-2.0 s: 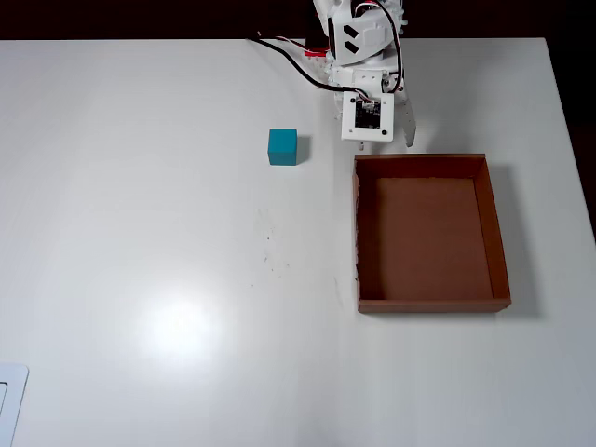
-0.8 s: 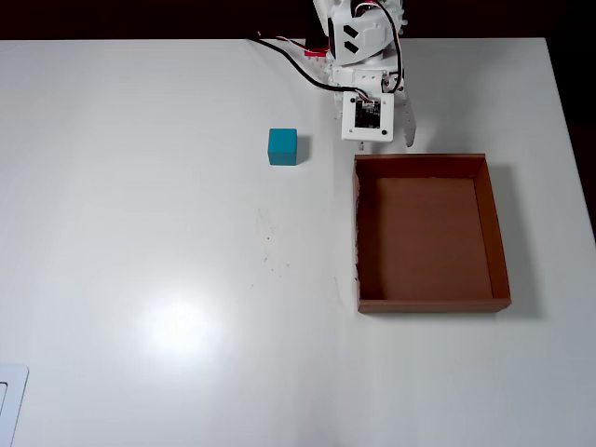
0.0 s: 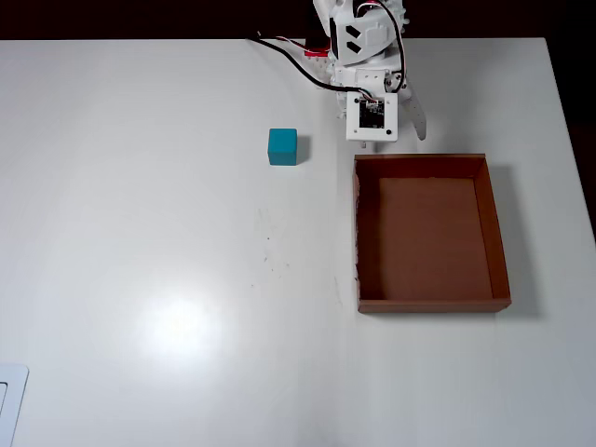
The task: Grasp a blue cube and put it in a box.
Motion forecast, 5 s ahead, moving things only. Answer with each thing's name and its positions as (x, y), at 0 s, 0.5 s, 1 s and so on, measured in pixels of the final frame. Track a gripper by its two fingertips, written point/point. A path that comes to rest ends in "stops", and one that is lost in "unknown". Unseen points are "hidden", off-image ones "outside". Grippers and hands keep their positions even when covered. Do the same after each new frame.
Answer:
white robot gripper: (364, 147)/(422, 140) (356, 138)/(406, 136) (336, 101)/(382, 99) (290, 98)/(340, 95) (260, 137)/(310, 135) (262, 141)/(305, 140) (264, 146)/(299, 145) (265, 149)/(295, 149) (265, 150)/(294, 150) (278, 151)/(309, 151) (311, 145)/(346, 145)

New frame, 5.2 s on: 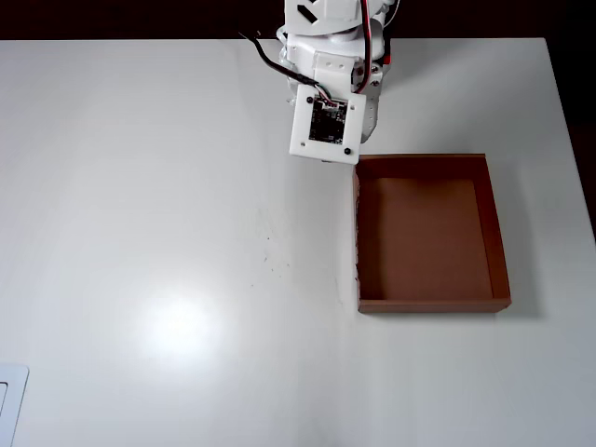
white robot gripper: (324, 142)/(360, 143) (381, 142)/(419, 143) (407, 183)/(444, 184) (411, 207)/(446, 208) (403, 214)/(441, 217) (399, 216)/(444, 219) (396, 201)/(453, 202) (383, 171)/(434, 172) (360, 147)/(394, 149) (347, 143)/(377, 146) (346, 148)/(376, 150)

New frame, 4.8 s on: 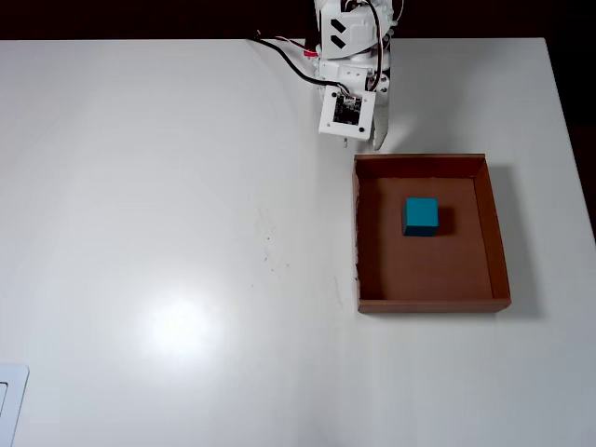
white robot gripper: (346, 147)/(375, 150) (347, 148)/(378, 150) (356, 152)/(388, 152) (366, 150)/(398, 149) (370, 154)/(403, 152) (374, 162)/(408, 159) (377, 168)/(412, 165) (374, 162)/(411, 160) (373, 159)/(411, 156) (372, 158)/(413, 154) (372, 157)/(415, 154)

